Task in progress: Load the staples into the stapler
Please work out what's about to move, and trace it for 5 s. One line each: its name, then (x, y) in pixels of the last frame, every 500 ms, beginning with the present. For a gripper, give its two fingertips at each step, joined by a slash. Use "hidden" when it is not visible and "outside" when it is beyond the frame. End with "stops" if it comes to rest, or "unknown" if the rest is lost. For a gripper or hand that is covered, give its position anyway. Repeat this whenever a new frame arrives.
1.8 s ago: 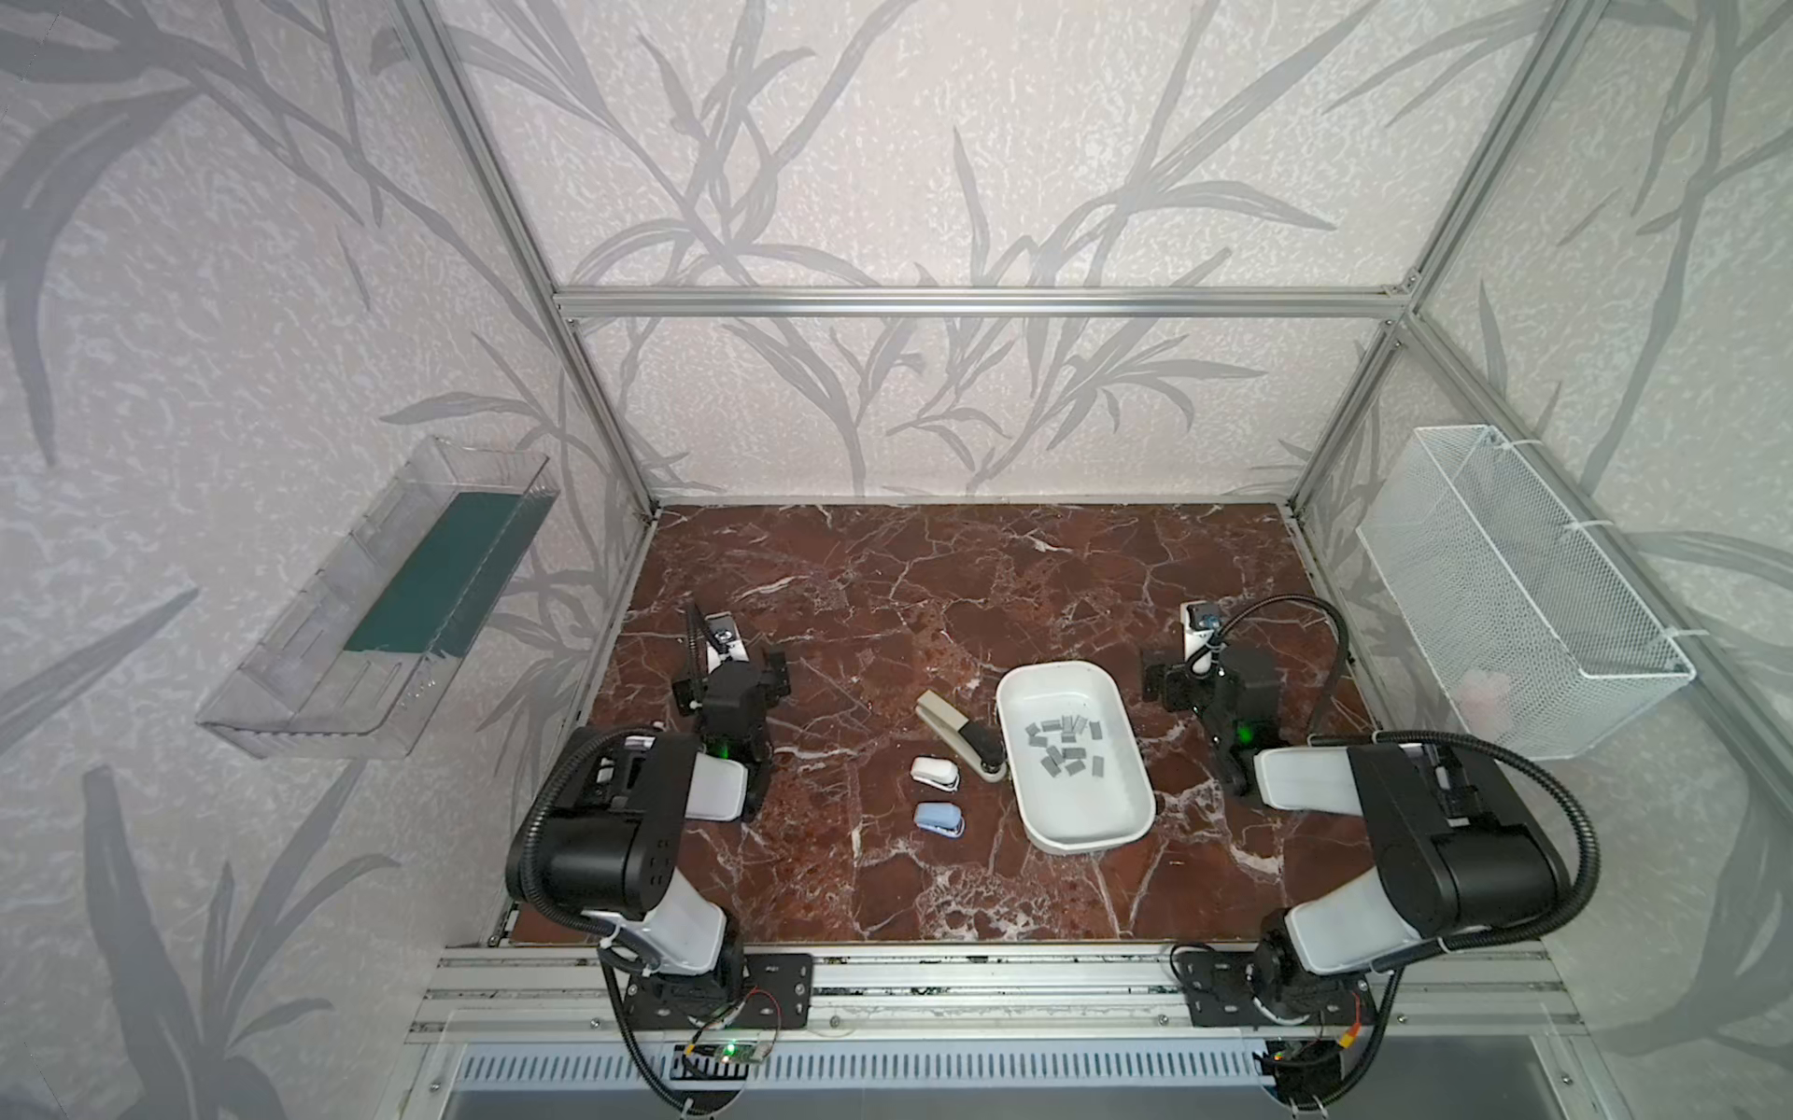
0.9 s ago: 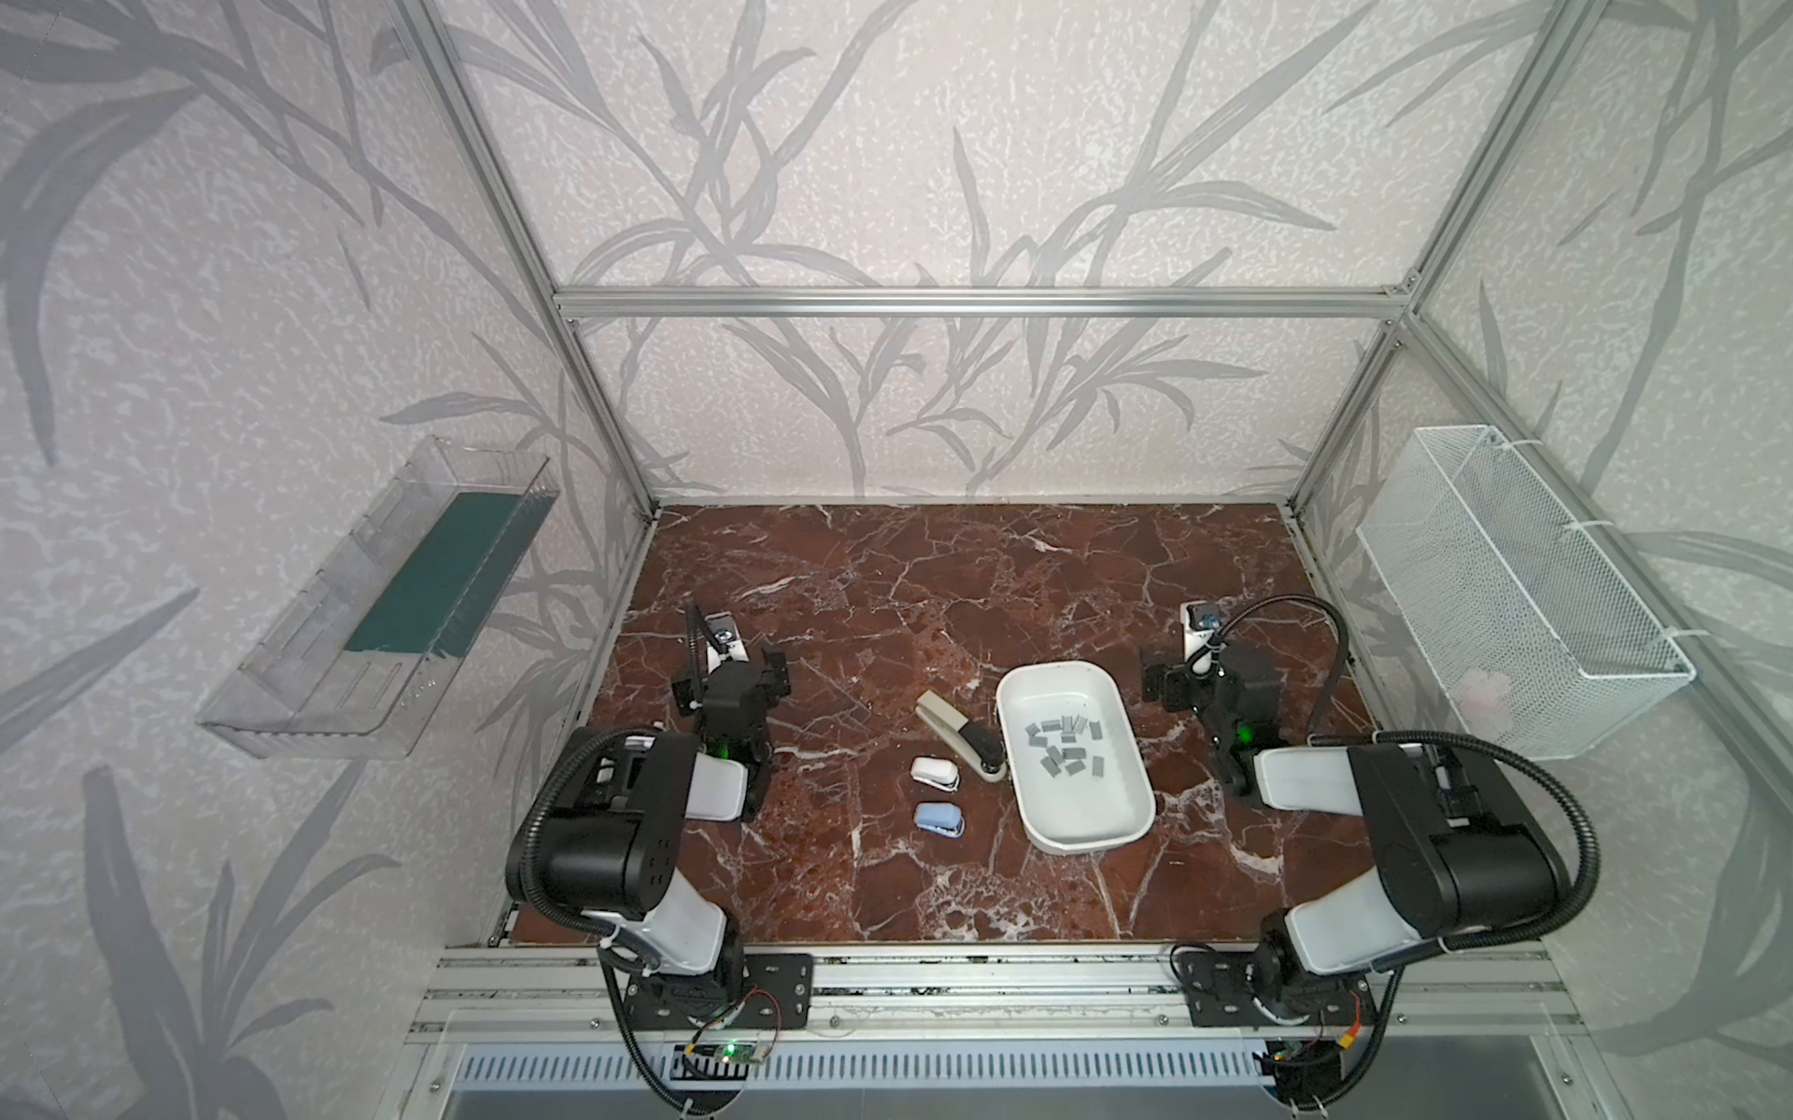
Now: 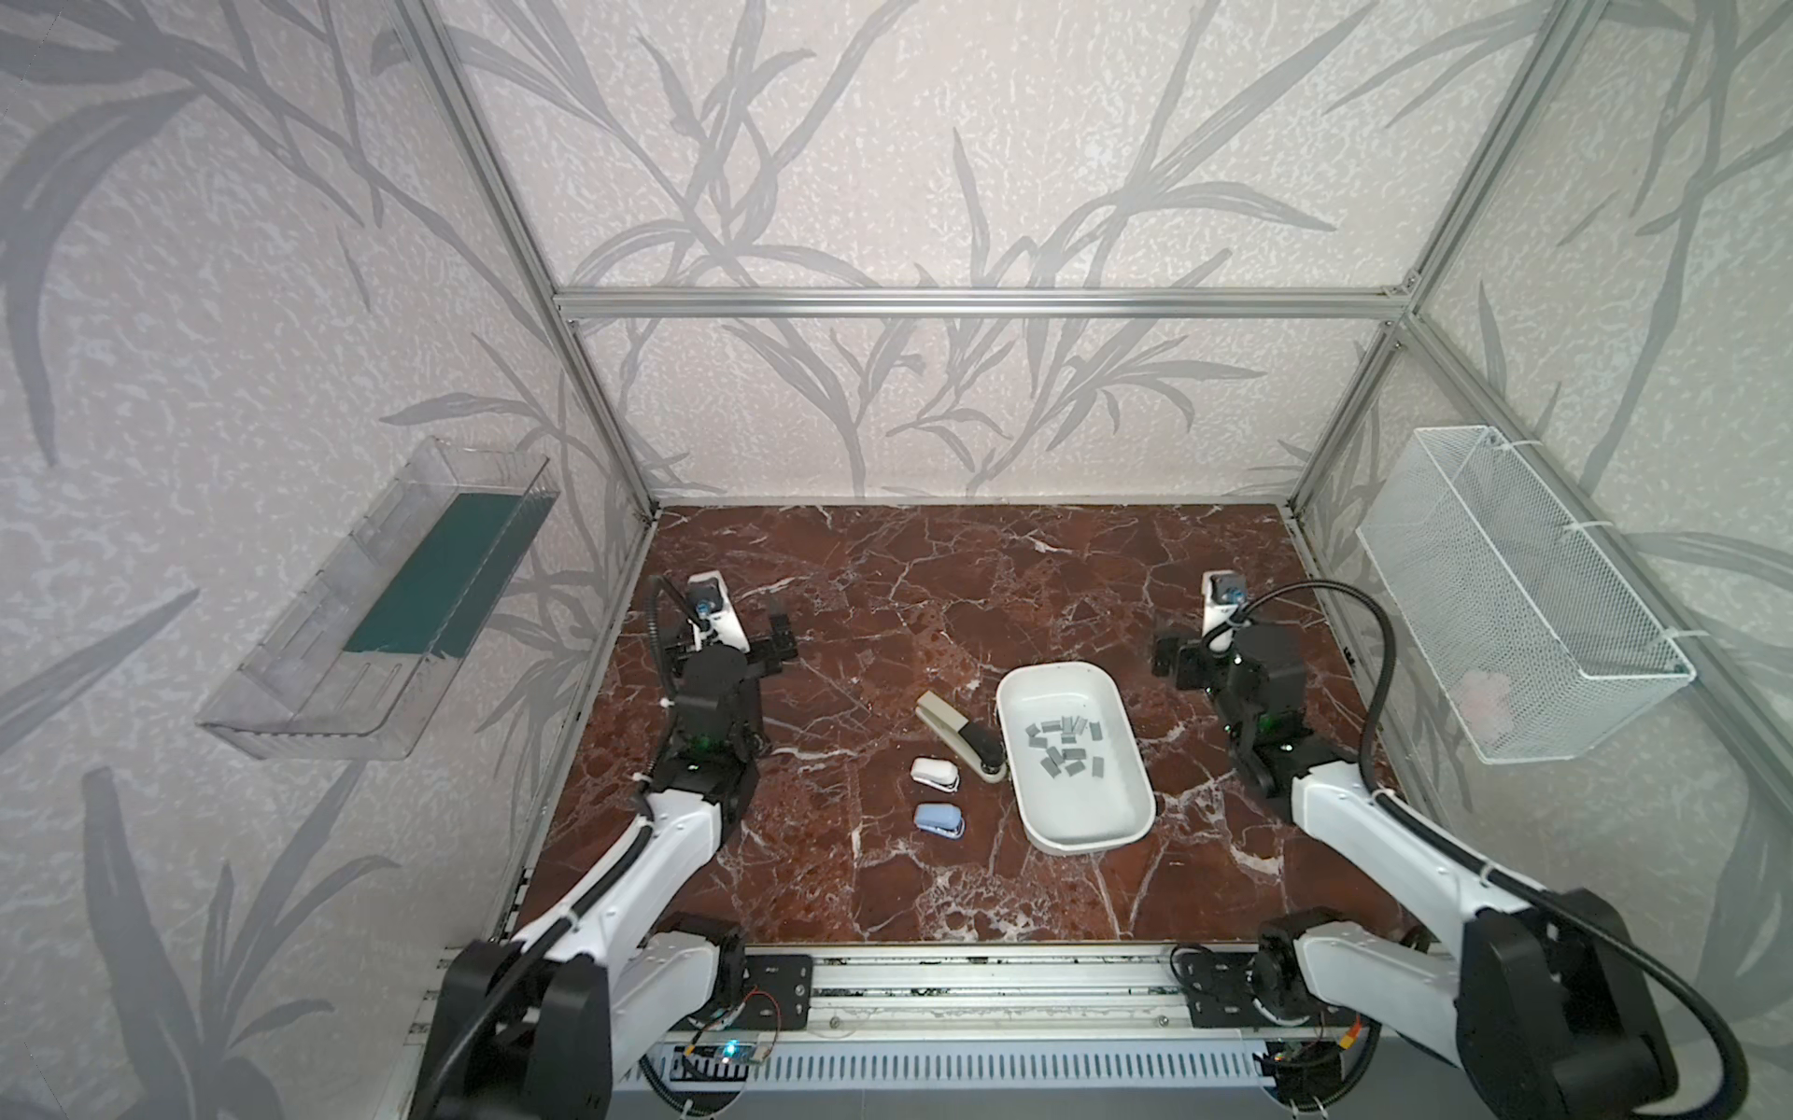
blue mini stapler: (938, 820) (938, 820) (938, 820) (938, 820) (938, 820) (940, 820) (941, 820) hidden hidden (908, 790) (913, 792)
robot's left gripper: (688, 610)/(767, 593) (752, 613)/(823, 617) (910, 647)/(942, 677) (932, 733)/(947, 748) (919, 759)/(939, 776) (931, 786)/(949, 800) (953, 778)/(971, 793) (974, 787)/(985, 797) (992, 799)/(1002, 809) (974, 815)/(991, 834) (930, 683)/(961, 700)
robot's right gripper: (1158, 618)/(1232, 613) (1134, 624)/(1193, 621) (1000, 686)/(1043, 662) (1018, 728)/(1058, 705) (1042, 753)/(1076, 734) (977, 806)/(990, 797) (1005, 780)/(1019, 774) (1022, 773)/(1036, 768) (1026, 771)/(1039, 766) (1023, 768)/(1036, 763) (996, 791)/(1011, 784)

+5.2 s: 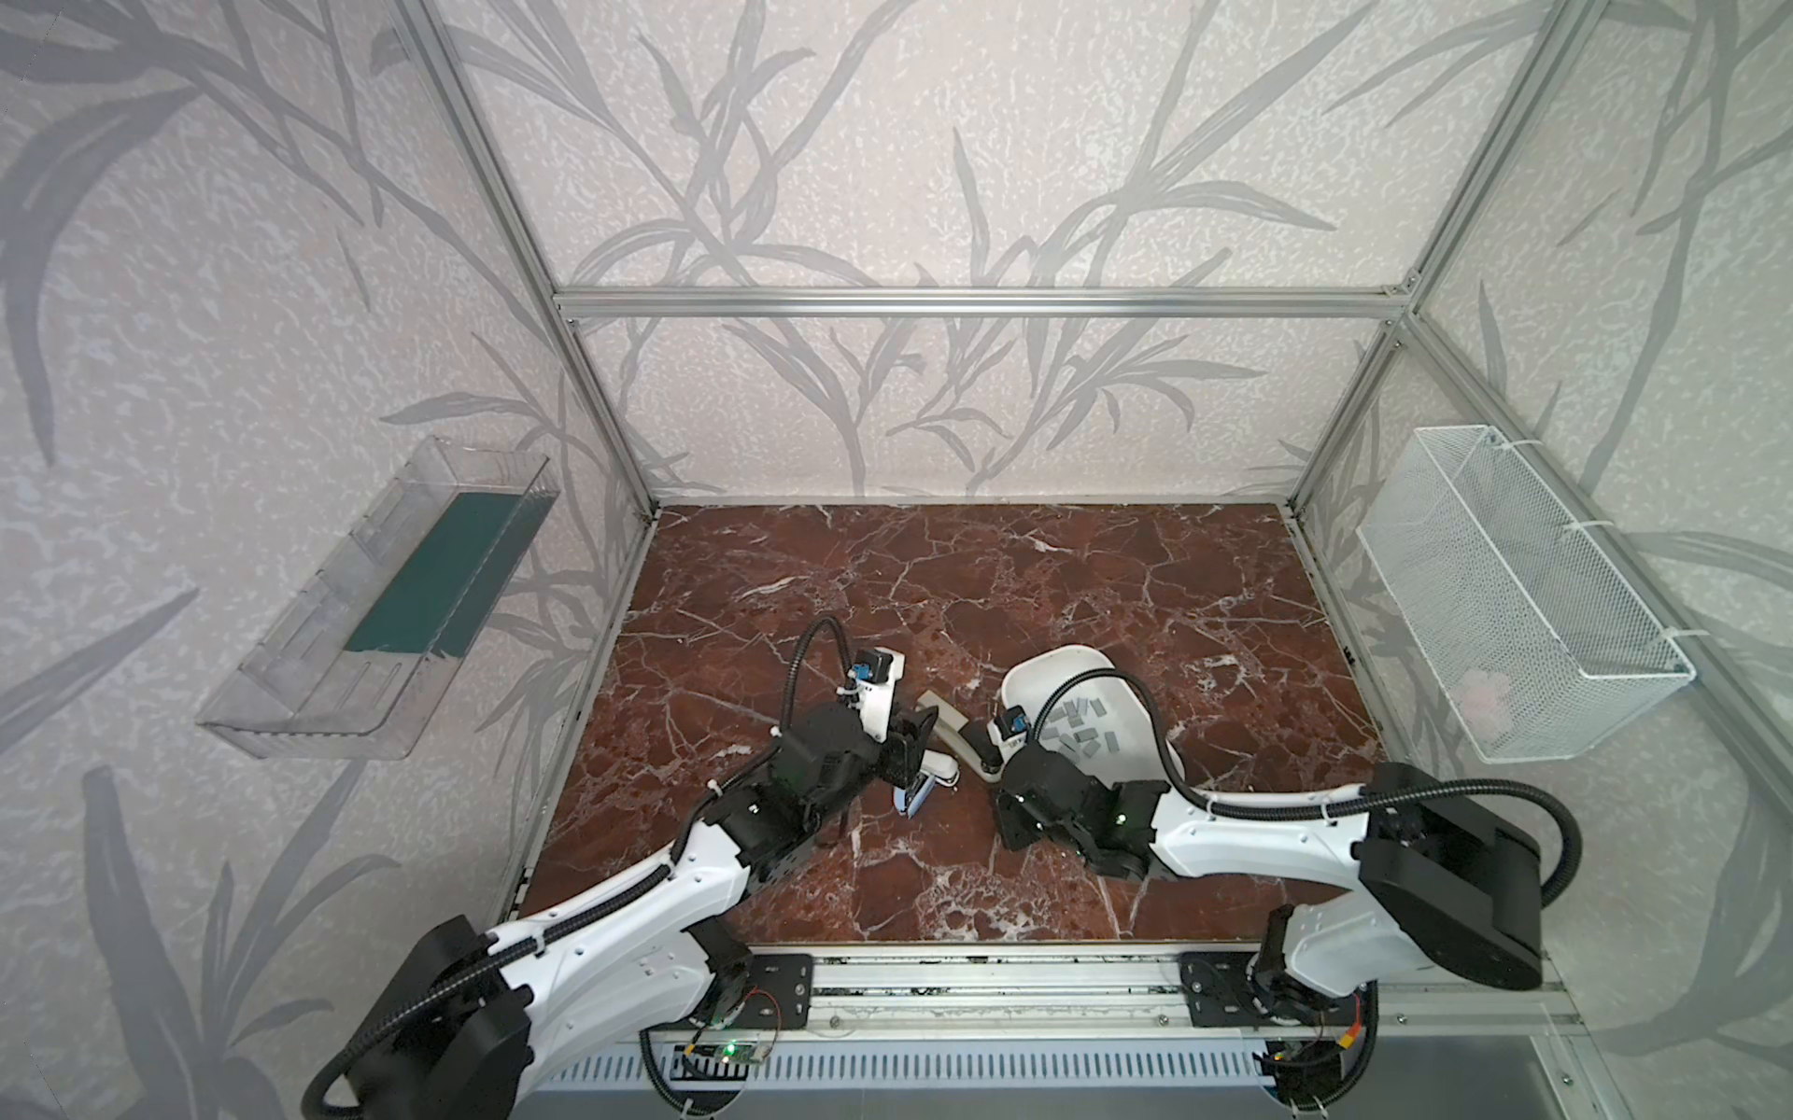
robot's left gripper: (906, 698)/(937, 711) (877, 720)/(911, 730) (866, 741)/(902, 751) (879, 697)/(916, 706) (919, 648)/(951, 681) (965, 682)/(973, 725) (983, 700)/(980, 748) (993, 716)/(986, 763) (997, 726)/(989, 765) (998, 743)/(993, 758) (983, 735)/(977, 752)
robot's right gripper: (988, 795)/(1004, 788) (1003, 765)/(1031, 755) (981, 762)/(1017, 742) (967, 751)/(993, 732) (967, 746)/(981, 733) (987, 766)/(1009, 744) (994, 780)/(1015, 756) (1006, 762)/(1029, 741) (1025, 741)/(1051, 723) (1031, 747)/(1057, 728) (1004, 775)/(1029, 749)

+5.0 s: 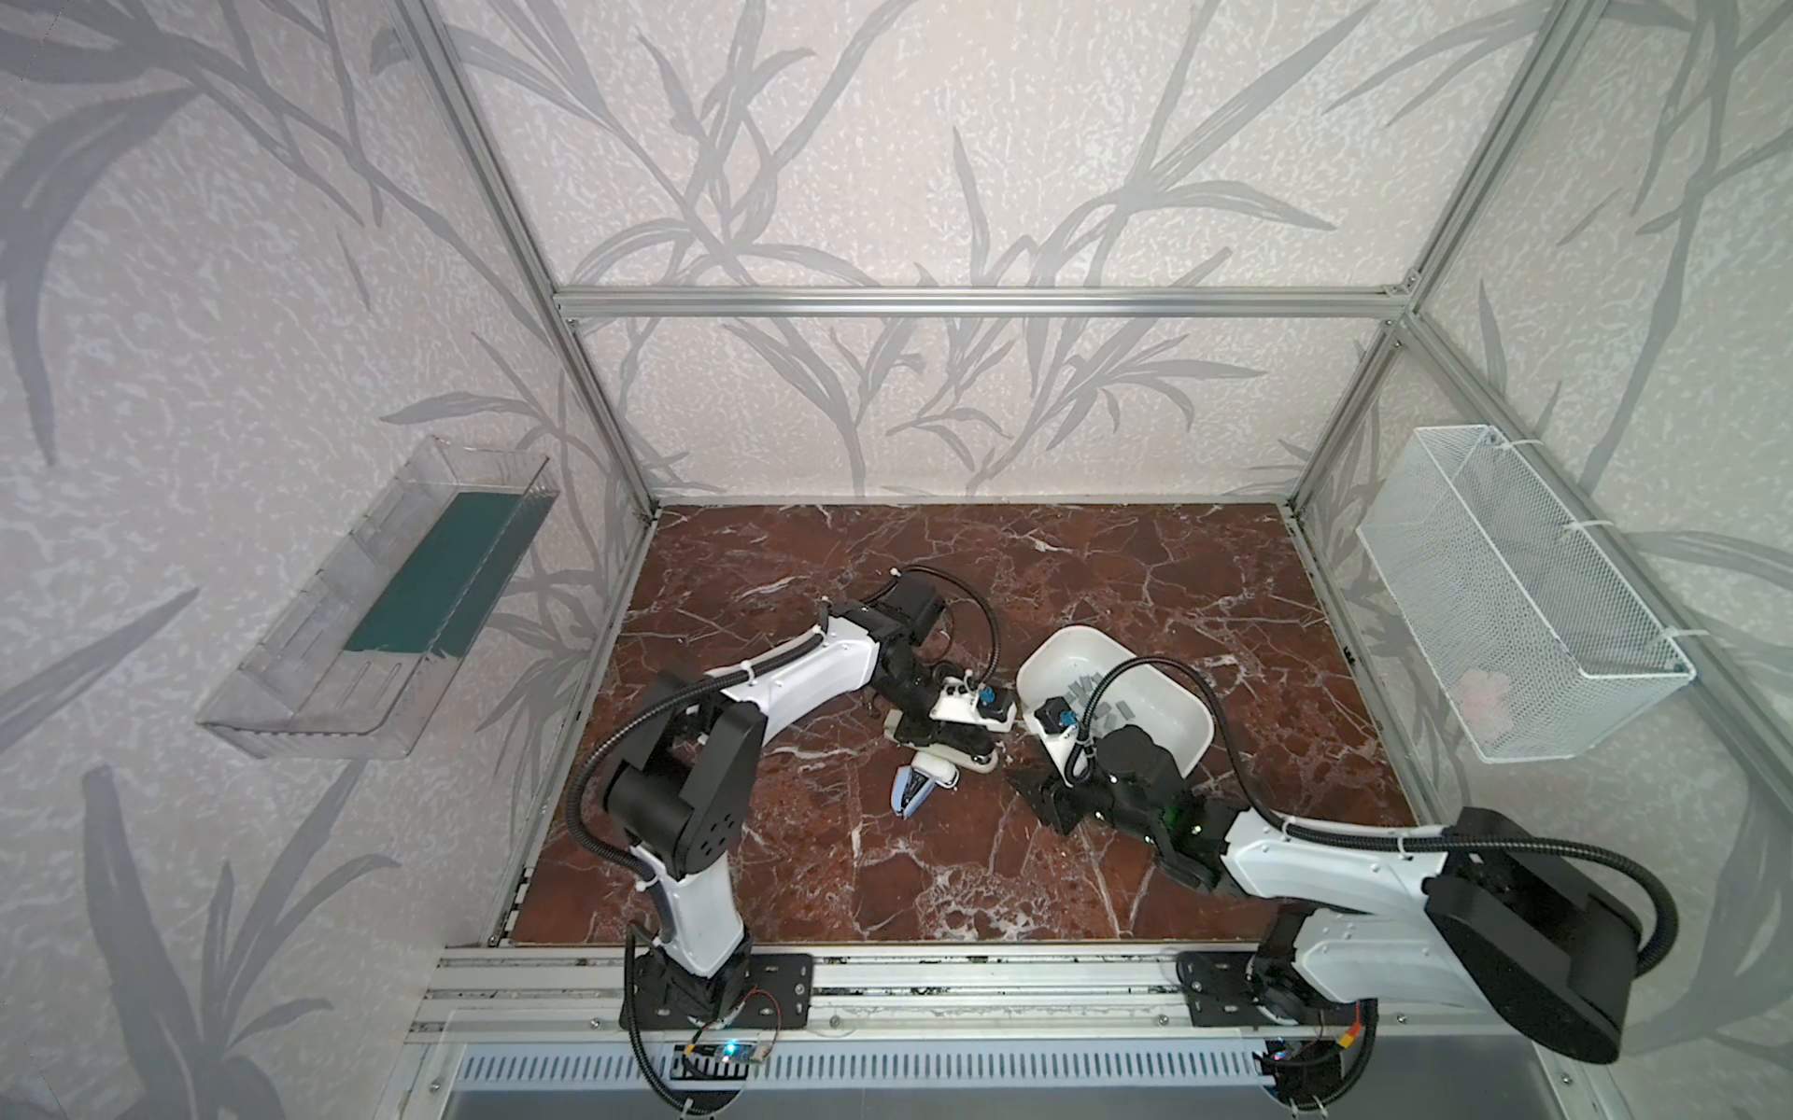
beige and black stapler: (947, 739) (938, 734) (947, 725) (955, 725) (955, 735) (958, 741) (963, 753) (961, 766) (964, 774) (986, 785) (1015, 797)
robot's left gripper: (983, 735)/(977, 752) (975, 729)/(969, 747) (976, 707)/(973, 728) (982, 705)/(979, 726) (981, 715)/(977, 736) (978, 720)/(974, 741) (975, 728)/(971, 749) (977, 726)/(972, 747) (975, 717)/(973, 738) (978, 702)/(978, 722) (952, 622)/(958, 638)
robot's right gripper: (1004, 775)/(1029, 749) (977, 758)/(999, 729) (988, 761)/(1008, 731) (993, 755)/(1006, 729) (980, 746)/(994, 718) (973, 746)/(979, 728) (974, 757)/(978, 745) (991, 781)/(996, 769) (997, 788)/(1003, 777) (1027, 795)/(1035, 785) (1030, 824)/(1037, 815)

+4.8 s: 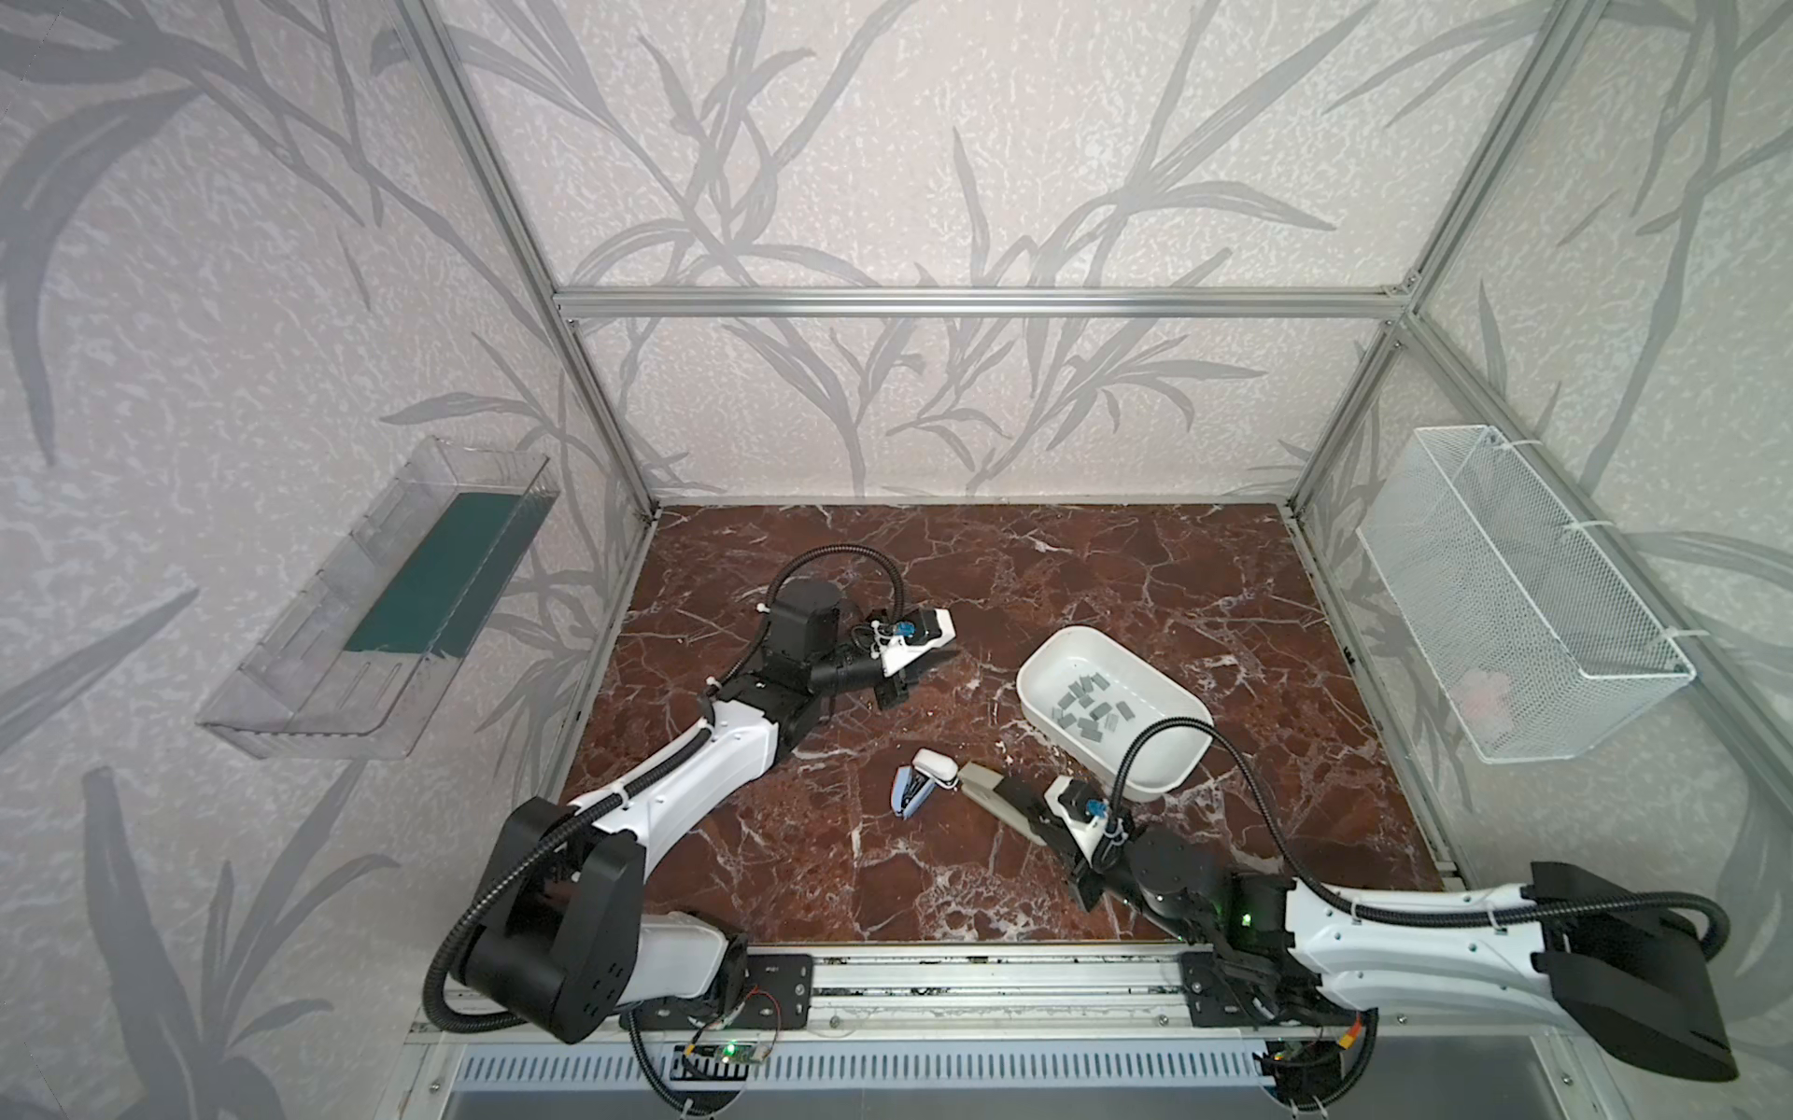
beige and black stapler: (1011, 804) (1021, 787) (1031, 784) (1038, 784) (1039, 781) (1035, 770) (1016, 754) (1009, 786) (1007, 800) stops
robot's left gripper: (957, 642)/(961, 655) (971, 666)/(978, 691) (1010, 755)/(1014, 792) (1022, 749)/(1028, 786) (1024, 749)/(1028, 774) (1012, 727)/(1022, 760) (993, 704)/(1006, 742) (998, 745)/(1002, 794) (1014, 742)/(1005, 788) (1024, 727)/(1014, 770) (1029, 768)/(1012, 809)
robot's right gripper: (1032, 819)/(1039, 810) (1038, 799)/(1047, 792) (1033, 791)/(1042, 784) (1031, 792)/(1039, 785) (1031, 786)/(1039, 780) (1031, 781)/(1040, 775) (1019, 789)/(1027, 783) (1010, 805)/(1018, 799) (1022, 828)/(1039, 815) (1037, 824)/(1067, 798) (1076, 823)/(1108, 805)

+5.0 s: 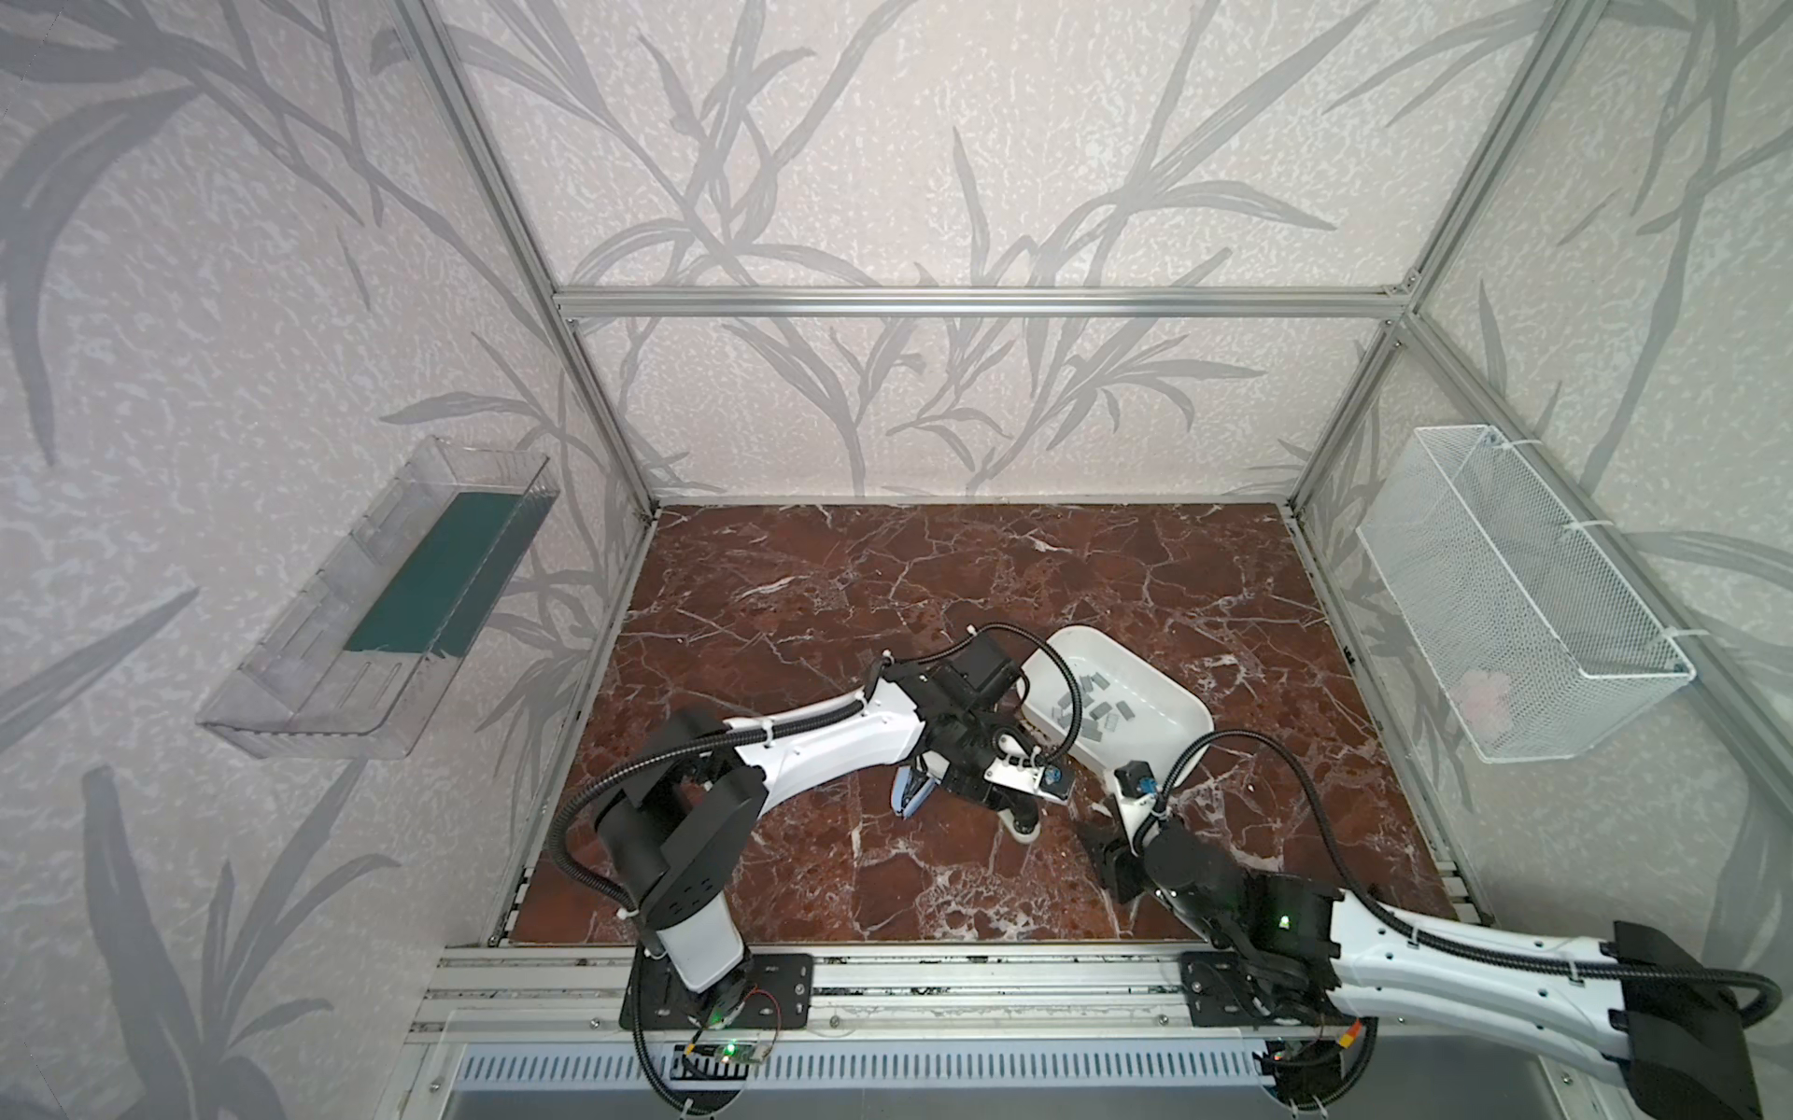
robot's left gripper: (1029, 768)/(1012, 809) (1033, 793)/(1011, 828) (1035, 799)/(1014, 831) (1028, 799)/(1008, 826) (1025, 799)/(1007, 824) (1022, 811)/(1010, 827) (1032, 797)/(1020, 815) stops
robot's right gripper: (1076, 823)/(1108, 805) (1079, 820)/(1111, 804) (1079, 820)/(1112, 805) (1080, 820)/(1113, 805) (1079, 821)/(1112, 806) (1073, 827)/(1103, 808) (1056, 842)/(1071, 815) (1043, 843)/(1056, 817) (1036, 832)/(1049, 807) stops

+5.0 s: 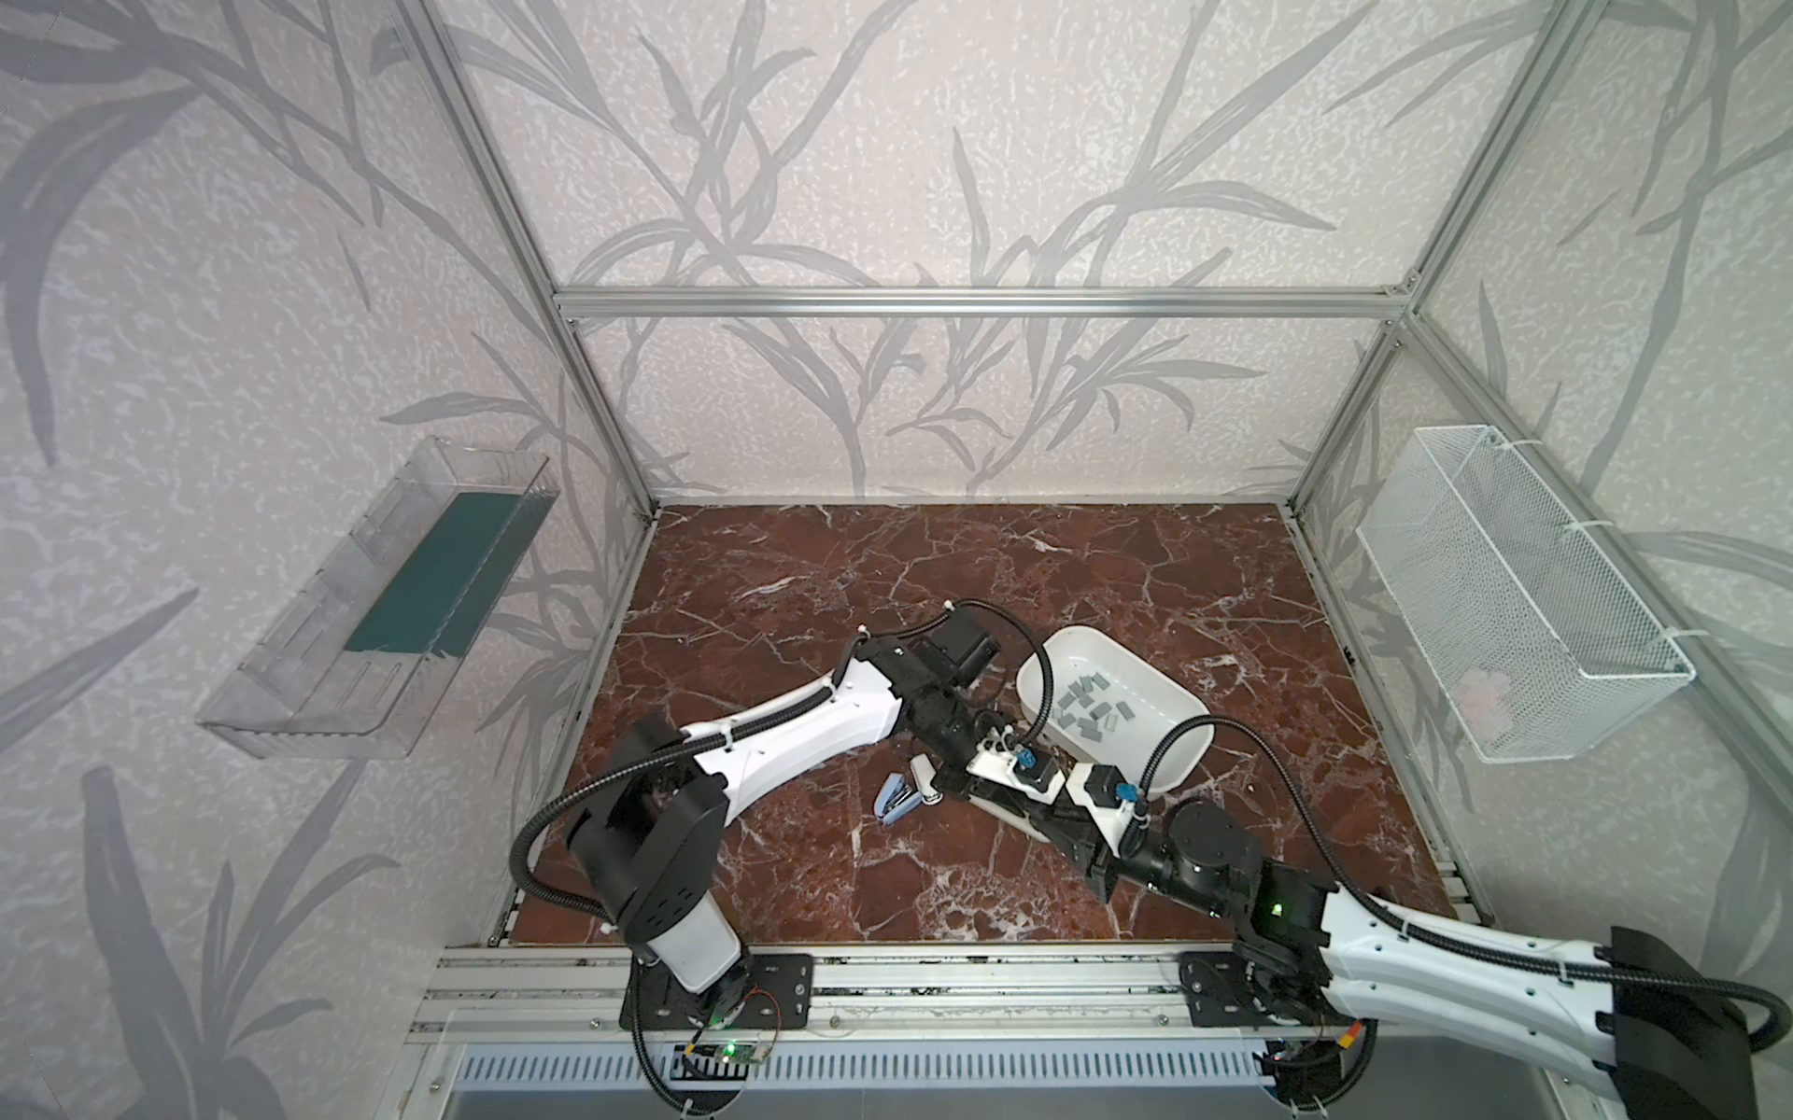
robot's left gripper: (1036, 793)/(1025, 813) (1032, 783)/(1022, 805) (1020, 776)/(1014, 798) (1014, 757)/(1013, 784) (996, 707)/(1000, 738) (929, 632)/(939, 657) (1006, 721)/(1011, 755) (1019, 786)/(1022, 825) (1034, 782)/(1038, 821) (1043, 788)/(1045, 818) (1025, 776)/(1028, 805)
robot's right gripper: (1031, 820)/(1037, 808) (1044, 841)/(1050, 829) (1043, 844)/(1049, 834) (1053, 840)/(1061, 830) (1057, 833)/(1066, 825) (1061, 837)/(1069, 830) (1060, 833)/(1068, 826) (1049, 832)/(1058, 825) (1045, 832)/(1054, 825) (1044, 829)/(1052, 822) (1028, 823)/(1036, 816)

